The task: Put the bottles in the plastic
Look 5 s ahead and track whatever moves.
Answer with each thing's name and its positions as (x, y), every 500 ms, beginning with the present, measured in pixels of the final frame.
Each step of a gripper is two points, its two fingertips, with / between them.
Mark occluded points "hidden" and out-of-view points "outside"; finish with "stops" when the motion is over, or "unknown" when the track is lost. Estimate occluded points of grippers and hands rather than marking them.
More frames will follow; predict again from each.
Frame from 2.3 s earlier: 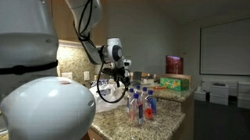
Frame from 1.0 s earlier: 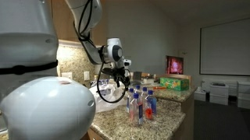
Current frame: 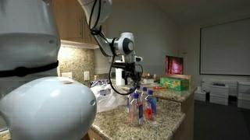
clear water bottle with blue cap: (131, 101) (131, 101) (131, 101) (131, 101) (132, 101) (132, 96) (125, 91) (118, 91) (113, 94) (109, 96) (105, 98)
gripper: (136, 87)/(127, 85) (136, 88)/(127, 84) (134, 90)/(125, 87) (134, 93)/(128, 91) (134, 93)/(131, 92) (134, 89)/(131, 87) (129, 82)/(126, 80) (124, 86)/(122, 83) (120, 91)/(118, 88) (112, 94)/(110, 91) (110, 99)/(107, 93)

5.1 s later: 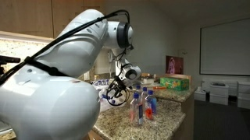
clear water bottle with blue cap: (136, 110) (136, 110) (136, 110) (141, 113) (165, 130) hidden hidden hidden hidden hidden hidden
gripper: (111, 99)/(108, 93) (120, 90)/(115, 83) (131, 83)/(124, 77) (140, 82)/(132, 79) (146, 85)/(138, 83) (140, 84)/(132, 83) (140, 86)/(136, 85) (139, 86)/(137, 85) (140, 86)/(137, 85) (142, 87)/(136, 85) (143, 88)/(137, 86)

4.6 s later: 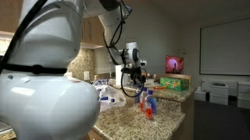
clear water bottle with blue cap: (139, 96) (139, 94) (138, 92) (136, 90) (125, 93) (113, 95) (104, 96) (100, 98) (99, 101) (99, 103) (99, 104)
gripper: (143, 87)/(136, 85) (143, 88)/(138, 86) (142, 88)/(139, 87) (140, 82)/(137, 81) (128, 79)/(125, 77) (120, 87)/(117, 84) (110, 92)/(109, 89) (104, 93)/(103, 89) (106, 94)/(104, 86) (117, 90)/(113, 81) (129, 86)/(123, 78)

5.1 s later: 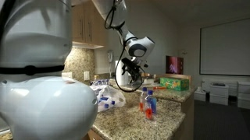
clear water bottle with blue cap: (144, 100) (144, 100) (144, 100) (144, 100) (144, 100) (143, 99) (143, 99) (134, 94) (124, 87) (116, 89) (108, 91)
gripper: (130, 83)/(123, 76) (136, 76)/(127, 71) (148, 81)/(139, 78) (146, 83)/(137, 81) (147, 87)/(140, 85) (146, 91)/(141, 89) (145, 92)/(142, 90) (141, 88)/(138, 87) (128, 80)/(125, 78) (121, 82)/(118, 79) (109, 91)/(107, 88)

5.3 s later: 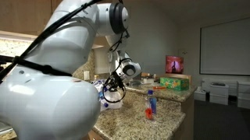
clear water bottle with blue cap: (104, 93) (99, 95) (98, 97) stops
gripper: (105, 92)/(103, 88) (104, 95)/(102, 91) (110, 94)/(105, 86) (121, 85)/(114, 79) (131, 76)/(122, 70) (141, 70)/(131, 66) (156, 76)/(146, 73) (159, 86)/(149, 84) (153, 87)/(144, 84) (154, 92)/(145, 88) (150, 94)/(145, 92)

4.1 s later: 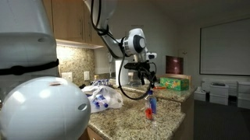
clear water bottle with blue cap: (150, 106) (150, 106) (150, 105) (150, 105) (151, 105) (152, 105) (152, 105) (152, 105) (151, 104) (146, 93) (133, 83)
gripper: (153, 88)/(144, 85) (153, 92)/(145, 88) (150, 95)/(145, 92) (147, 95)/(146, 95) (146, 96)/(145, 95) (149, 93)/(145, 91) (153, 91)/(147, 89) (151, 94)/(149, 93) (151, 94)/(149, 93) (147, 83)/(144, 82) (134, 74)/(131, 73)

